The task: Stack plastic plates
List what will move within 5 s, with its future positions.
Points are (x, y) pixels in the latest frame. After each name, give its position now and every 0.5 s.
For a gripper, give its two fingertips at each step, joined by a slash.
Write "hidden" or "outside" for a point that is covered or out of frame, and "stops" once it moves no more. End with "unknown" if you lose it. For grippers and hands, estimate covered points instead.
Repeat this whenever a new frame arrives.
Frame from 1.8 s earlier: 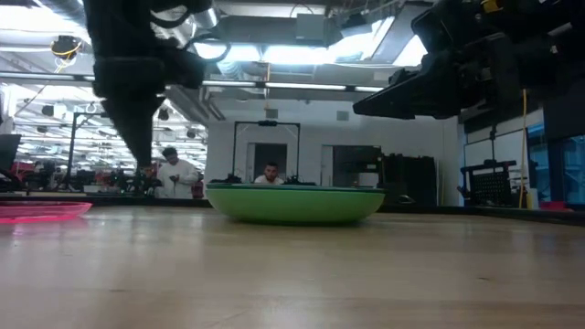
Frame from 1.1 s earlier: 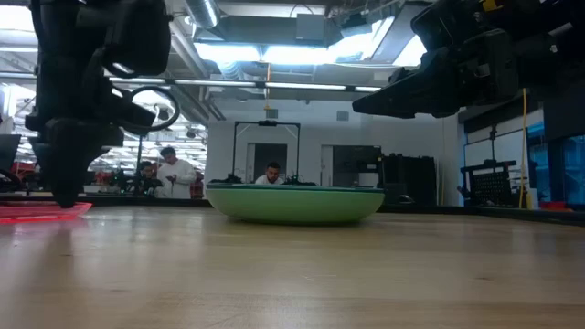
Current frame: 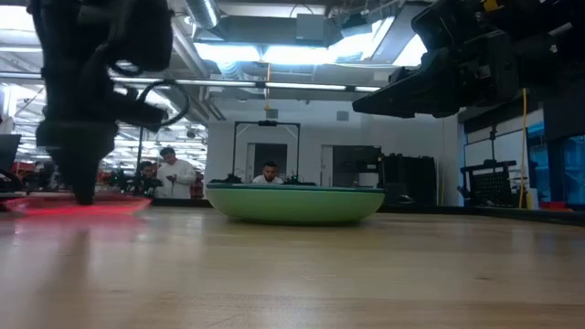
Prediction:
translucent pink plate: (77, 205) (157, 182) (236, 158) (286, 153) (291, 175) (294, 192) stops
robot's left gripper: (87, 203)/(87, 203) (181, 144)/(181, 144) (270, 111)/(270, 111) (283, 139)/(283, 140) (283, 139)/(284, 140) (268, 138)/(270, 138) (202, 125)/(198, 122) (146, 133)/(137, 125) outside outside outside

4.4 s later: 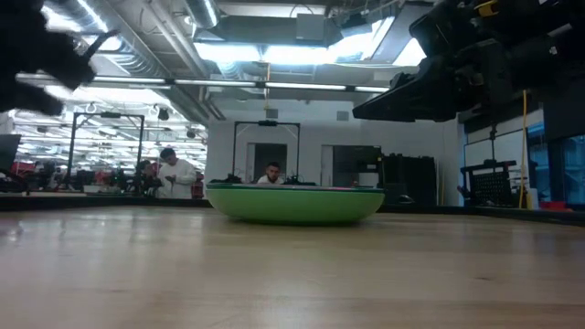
translucent orange plate: hidden hidden hidden hidden hidden (89, 181) (257, 130) (296, 141) (295, 151) (294, 174) (294, 190)
robot's left gripper: outside outside outside outside outside (91, 162)/(91, 162) (248, 107)/(249, 106) (264, 117)/(265, 117) (261, 132)/(261, 132) (258, 136)/(262, 134) (256, 146)/(262, 145)
robot's right gripper: (364, 112)/(355, 114) (364, 111)/(354, 114) (364, 112)/(354, 114) (364, 113)/(355, 115) (365, 113)/(355, 115) (375, 102)/(368, 103) (381, 99)/(374, 102) (382, 99)/(374, 103) stops

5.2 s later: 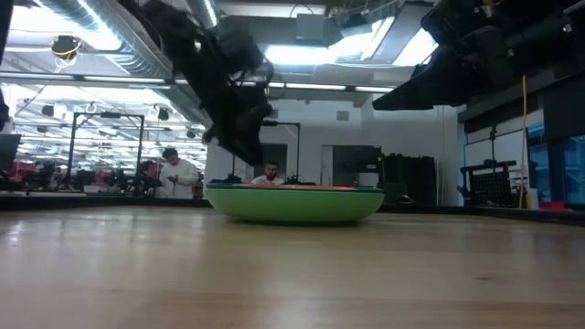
translucent green plate: hidden hidden hidden hidden hidden (287, 181) (294, 131) (287, 173) (291, 185) stops
robot's left gripper: (255, 164)/(262, 163) (252, 198)/(260, 195) (263, 201)/(270, 197) (265, 209)/(272, 206) (272, 208)/(273, 207) (274, 169)/(274, 169) (276, 120)/(276, 120) (274, 151)/(274, 151) (277, 158)/(279, 157) (274, 126)/(274, 125) (234, 72)/(233, 70)
robot's right gripper: (381, 103)/(375, 106) (376, 105)/(371, 105) (378, 131)/(373, 128) (378, 131)/(373, 128) (378, 132)/(374, 128) (379, 133)/(375, 131) (379, 133)/(375, 132) (379, 129)/(375, 131) (379, 129)/(375, 131) (387, 103)/(382, 108) (430, 89)/(423, 96)

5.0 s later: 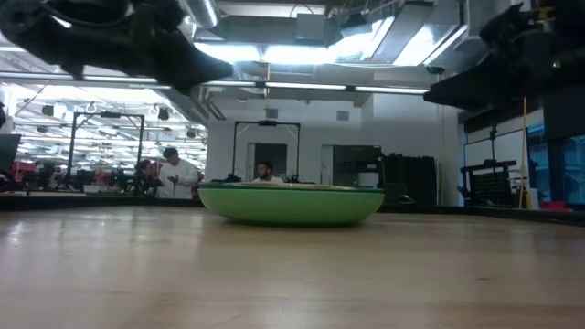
robot's left gripper: (234, 72)/(233, 70) (193, 86)/(192, 84) (179, 74)/(178, 71) (169, 66)/(168, 63) (161, 64)/(159, 61) (155, 81)/(153, 79) stops
robot's right gripper: (430, 89)/(423, 96) (439, 102)/(437, 105) (441, 98)/(441, 99) (451, 91)/(451, 91) stops

